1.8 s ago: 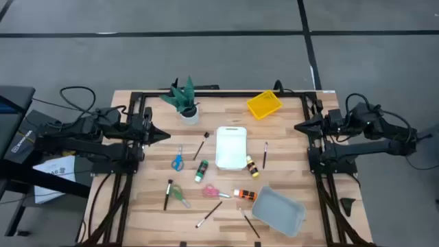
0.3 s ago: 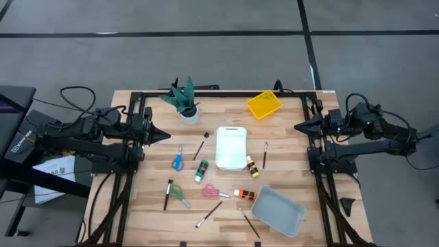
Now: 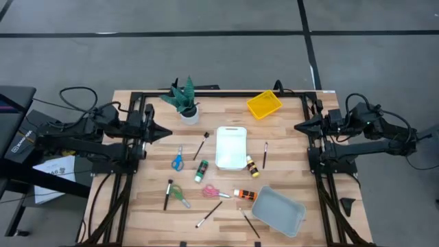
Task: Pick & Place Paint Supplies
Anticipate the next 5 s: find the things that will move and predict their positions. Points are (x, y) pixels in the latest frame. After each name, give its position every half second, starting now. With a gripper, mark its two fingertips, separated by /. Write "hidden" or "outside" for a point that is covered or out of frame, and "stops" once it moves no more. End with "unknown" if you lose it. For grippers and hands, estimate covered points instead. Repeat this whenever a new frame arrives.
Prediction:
robot's left gripper: (174, 133)/(174, 133) (184, 124)/(184, 124) (184, 93)/(184, 93) (163, 79)/(163, 79) (151, 73)/(151, 73) (155, 62)/(157, 64) (173, 49)/(183, 56) (181, 59)/(189, 65) stops
robot's right gripper: (293, 128)/(293, 127) (293, 128)/(293, 127) (295, 118)/(295, 118) (333, 88)/(332, 87) (322, 76)/(322, 76) (313, 50)/(317, 46) (284, 89)/(292, 87) (273, 129)/(278, 127) (268, 136)/(273, 136) (266, 141)/(271, 141) (265, 142)/(269, 142)

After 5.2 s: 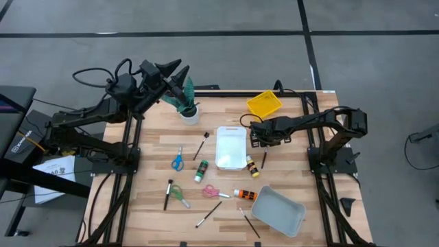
slim black paintbrush: (265, 156) (265, 156) (270, 156) (272, 148) (287, 147) (289, 174) (287, 207) (283, 210) (280, 213) (276, 216) (275, 218)
robot's left gripper: (182, 60)/(189, 65) (182, 60)/(189, 65) (183, 61)/(190, 66) (183, 62)/(190, 68) (184, 63)/(191, 69) (192, 79)/(198, 85) (202, 111)/(205, 119) (214, 144)/(216, 151) (222, 185)/(222, 194) stops
robot's right gripper: (264, 143)/(269, 142) (267, 145)/(271, 145) (268, 144)/(268, 144) (265, 135)/(265, 135) (281, 130)/(281, 130) (274, 152)/(274, 152) (271, 195)/(271, 195) (267, 205)/(267, 205) (267, 210)/(267, 210) (263, 211)/(263, 211) (263, 211)/(263, 211)

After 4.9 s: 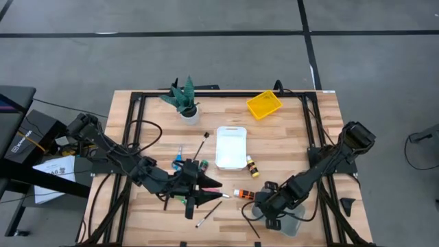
robot's left gripper: (223, 185)/(223, 194) (223, 185)/(223, 194) (223, 186)/(222, 195) (223, 186)/(222, 195) (218, 210)/(216, 219) outside (195, 238)/(196, 246) (196, 227)/(197, 234) (196, 226)/(197, 231) (196, 224)/(197, 229) (196, 224)/(196, 225)

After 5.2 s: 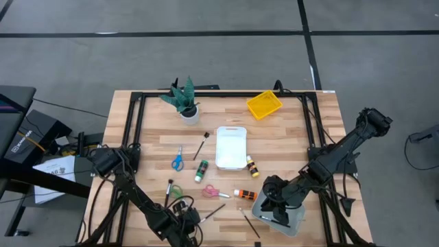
long black paintbrush: (211, 215) (213, 210) (224, 200) (237, 193) (240, 190) (240, 189) (240, 188) (241, 187) (248, 189) (265, 198) (275, 206)
robot's left gripper: (195, 223)/(195, 223) (196, 218)/(196, 218) (206, 205)/(206, 205) (219, 197)/(219, 197) (226, 194)/(226, 194) (226, 194)/(226, 194) (226, 194)/(226, 194) (223, 192)/(223, 193) (205, 199)/(206, 203) (210, 209)/(211, 210) (215, 207)/(215, 208)
robot's right gripper: (262, 210)/(262, 207) (260, 209)/(260, 206) (249, 202)/(248, 199) (250, 194)/(248, 185) (249, 190)/(247, 180) (248, 189)/(247, 182) (248, 186)/(247, 185) (247, 185)/(247, 185) (256, 189)/(256, 189) (270, 199)/(270, 199) (285, 207)/(285, 206)

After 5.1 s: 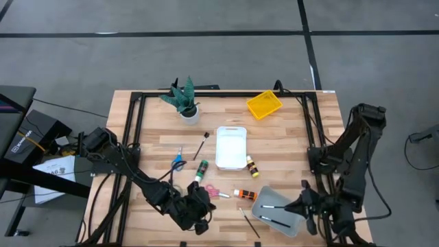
robot's left gripper: (215, 207)/(216, 208) (216, 208)/(216, 209) (216, 208)/(216, 208) (216, 208)/(216, 208) (216, 208)/(216, 209) (215, 209)/(215, 210) (215, 209)/(215, 210) (207, 190)/(207, 190) (172, 176)/(172, 176) (171, 177)/(171, 178) (164, 181)/(171, 183)
robot's right gripper: (285, 208)/(285, 208) (283, 206)/(283, 206) (283, 209)/(283, 209) (280, 215)/(280, 214) (277, 216)/(277, 213) (279, 214)/(278, 212) (278, 210)/(277, 207) (278, 209)/(277, 207) (276, 207)/(276, 205) stops

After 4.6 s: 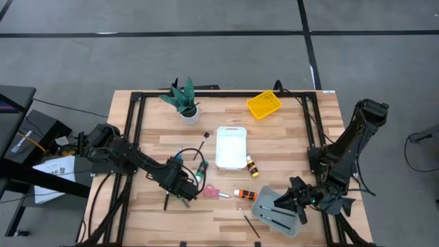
thick black paintbrush: (167, 195) (167, 195) (167, 195) (167, 195) (168, 195) (170, 193) (178, 187) (212, 180) (231, 179) (237, 176) (240, 171)
robot's left gripper: (169, 178)/(172, 179) (165, 181)/(171, 183) (168, 181)/(173, 182) (168, 180)/(172, 181) (170, 180)/(171, 180) (171, 179)/(171, 179) (181, 173)/(181, 173) (215, 161)/(215, 161) (230, 160)/(230, 160) (236, 159)/(236, 159) (237, 153)/(237, 153)
robot's right gripper: (275, 205)/(274, 203) (275, 205)/(274, 203) (275, 205)/(274, 202) (274, 205)/(274, 202) (274, 204)/(274, 202) (274, 204)/(274, 202) (272, 203)/(272, 201) (261, 195)/(261, 193) (254, 186)/(252, 180) (249, 180)/(247, 174) (247, 177)/(245, 171)

